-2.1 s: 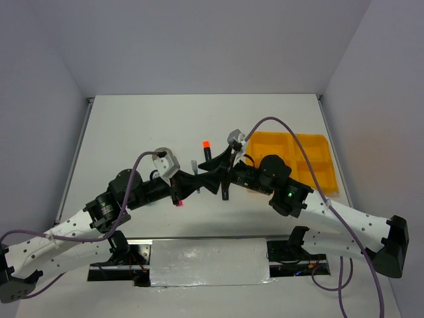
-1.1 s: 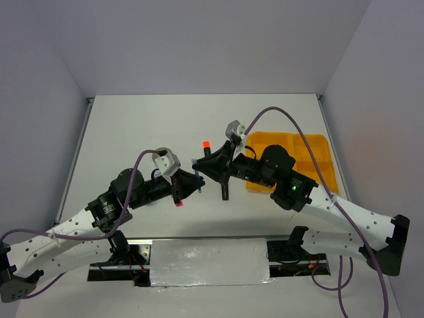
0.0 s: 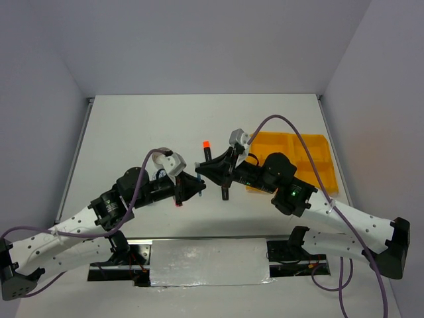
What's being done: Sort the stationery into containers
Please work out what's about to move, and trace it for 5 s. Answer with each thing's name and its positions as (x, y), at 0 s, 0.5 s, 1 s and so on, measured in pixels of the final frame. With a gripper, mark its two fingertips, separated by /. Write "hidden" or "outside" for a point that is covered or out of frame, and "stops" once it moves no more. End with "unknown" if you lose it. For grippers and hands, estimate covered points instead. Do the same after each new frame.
blue pen with clear cap: (199, 180) (194, 190) (192, 190) (200, 177) (201, 178) (204, 167) (263, 150) (268, 170) (266, 177) (267, 179) (266, 187)
robot's left gripper: (204, 182)/(205, 184) (197, 192)/(199, 194) (195, 193)/(196, 195) (204, 180)/(205, 182) (206, 181)/(207, 183) (198, 168)/(212, 186) (152, 168)/(176, 172) (141, 177)/(166, 181) stops
robot's right gripper: (196, 167)/(196, 167) (196, 180)/(196, 179) (193, 180)/(193, 179) (207, 177)/(210, 170) (198, 178)/(202, 170) (199, 166)/(199, 166) (268, 143)/(268, 144) (275, 165)/(276, 166) (273, 174)/(273, 174) (273, 171)/(275, 175) (272, 157)/(278, 167)

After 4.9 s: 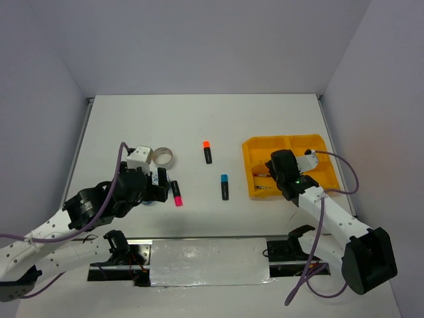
blue-capped highlighter: (225, 187) (225, 187) (225, 187) (223, 188) (224, 174) (248, 149) (270, 144) (264, 151) hidden hidden hidden
orange-capped highlighter: (207, 152) (207, 152) (207, 152) (207, 152) (207, 152) (207, 152) (207, 152) (207, 152) (207, 152) (207, 154) (215, 160)
robot's left gripper: (144, 179)/(169, 183) (128, 180)/(153, 179) (117, 179)/(144, 175) (121, 176)/(147, 174) (124, 176)/(150, 175) (126, 175)/(151, 174) (128, 176)/(153, 175) (124, 175)/(149, 174) stops
robot's right gripper: (271, 161)/(278, 171) (230, 144)/(252, 150) (216, 179)/(234, 176) (217, 186)/(228, 183) (216, 181)/(221, 180) (252, 140)/(258, 142) (270, 137)/(280, 145) (226, 122)/(247, 127) (193, 151)/(210, 147) (200, 152)/(210, 150) (213, 154)/(218, 154)

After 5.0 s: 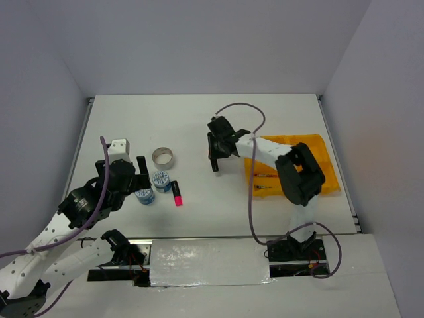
orange-capped highlighter: (213, 160) (263, 143) (263, 158) (264, 158) (264, 158) (264, 158) (264, 158) hidden (264, 158) hidden hidden
pink-capped highlighter: (176, 193) (176, 193) (176, 193) (176, 193) (176, 193) (178, 193) (191, 188) (246, 147) hidden hidden (270, 157)
robot's left gripper: (121, 175)/(147, 172) (123, 175)/(148, 173) (124, 174)/(150, 173) (101, 178)/(126, 168) (99, 178)/(124, 168) (101, 177)/(126, 167) (102, 176)/(127, 167) stops
robot's right gripper: (211, 156)/(216, 156) (267, 137)/(271, 141) (265, 133)/(277, 145) (175, 159)/(196, 154) (173, 191)/(188, 184) (173, 198)/(185, 191) (188, 191)/(190, 190) (239, 142)/(244, 144) (267, 140)/(272, 145) (244, 133)/(258, 141) (168, 144)/(183, 142)

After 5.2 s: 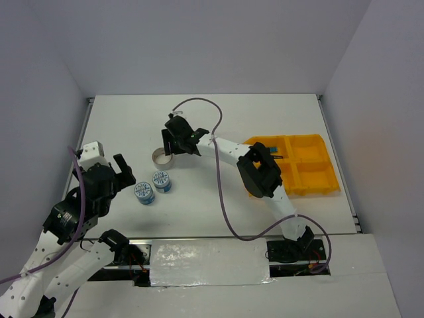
tape roll: (163, 158) (170, 157) (227, 148) (303, 136) (304, 144) (304, 150) hidden (305, 152) stops
blue jar with patterned lid: (162, 182) (162, 182) (162, 182) (162, 182) (162, 182) (162, 182) (162, 182) (162, 182) (164, 182) (173, 182) (182, 180)
robot's left gripper: (104, 175)/(129, 167) (104, 175)/(129, 167) (106, 175)/(130, 167) (108, 174)/(133, 168) (110, 174)/(135, 168) (114, 173)/(139, 169) (101, 178)/(126, 169) (95, 180)/(119, 169) (97, 179)/(121, 169) stops
robot's right gripper: (166, 152)/(179, 149) (177, 158)/(177, 158) (260, 115)/(260, 115) (312, 145)/(313, 146) (316, 149)/(316, 149) (310, 143)/(318, 153) (198, 140)/(217, 137) (149, 182)/(166, 168) (152, 181)/(167, 167) (154, 182)/(166, 171) (206, 146)/(222, 143)

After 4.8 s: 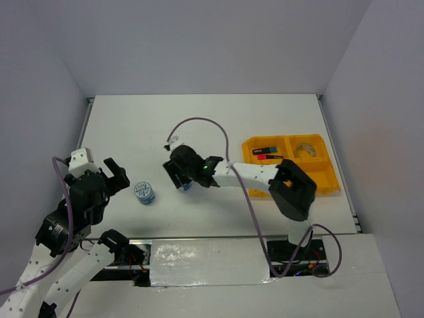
blue pen with clear cap: hidden (266, 187) (266, 187) (266, 186) (263, 185) (262, 185) (262, 185) (262, 185) (262, 185) (262, 185) (258, 182)
red pen: hidden (267, 175) (267, 175) (266, 173) (265, 173) (264, 173) (264, 173) (264, 173) (264, 173) (264, 172) (260, 169)
blue-capped highlighter: (264, 151) (264, 151) (264, 151) (263, 149) (262, 149) (262, 148) (262, 148) (262, 148) (262, 148) (261, 148) (257, 145)
pink-capped highlighter: (270, 157) (270, 157) (270, 157) (269, 155) (268, 155) (268, 155) (268, 155) (268, 155) (267, 155) (267, 155) (263, 152)
tape roll: (305, 152) hidden (305, 152) (303, 150) (302, 150) (302, 150) (302, 150) (302, 150) (302, 150) (302, 150) (297, 146)
blue jar with patterned lid: (182, 180) hidden hidden hidden (302, 166) hidden hidden hidden hidden hidden hidden
orange compartment tray: (290, 166) (290, 166) (290, 166) (289, 164) (287, 163) (287, 163) (287, 163) (287, 163) (287, 163) (287, 163) (283, 160)
robot's right gripper: (174, 178)/(187, 169) (300, 143)/(313, 155) (315, 154)/(326, 168) (307, 154)/(318, 167) (305, 156)/(315, 169) (306, 161)/(317, 174) (307, 160)/(318, 173) (306, 165)/(317, 178) (306, 164)/(317, 177) (303, 161)/(314, 174) (296, 149)/(312, 165)

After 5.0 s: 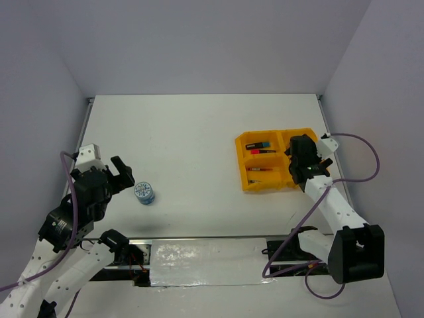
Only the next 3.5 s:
blue jar with patterned lid: (144, 193) (144, 193) (144, 193) (146, 194) (154, 195) hidden hidden hidden
robot's left gripper: (104, 175)/(129, 167) (104, 175)/(129, 167) (79, 189)/(100, 172) (82, 186)/(104, 171) (84, 183)/(107, 169) (96, 178)/(120, 167) (101, 176)/(126, 167) (102, 175)/(127, 167)
robot's right gripper: (297, 151)/(311, 166) (274, 138)/(293, 150) (150, 192)/(164, 174) (135, 197)/(146, 178) (144, 198)/(152, 184) (298, 126)/(311, 138) (320, 154)/(330, 168) (315, 160)/(325, 173)

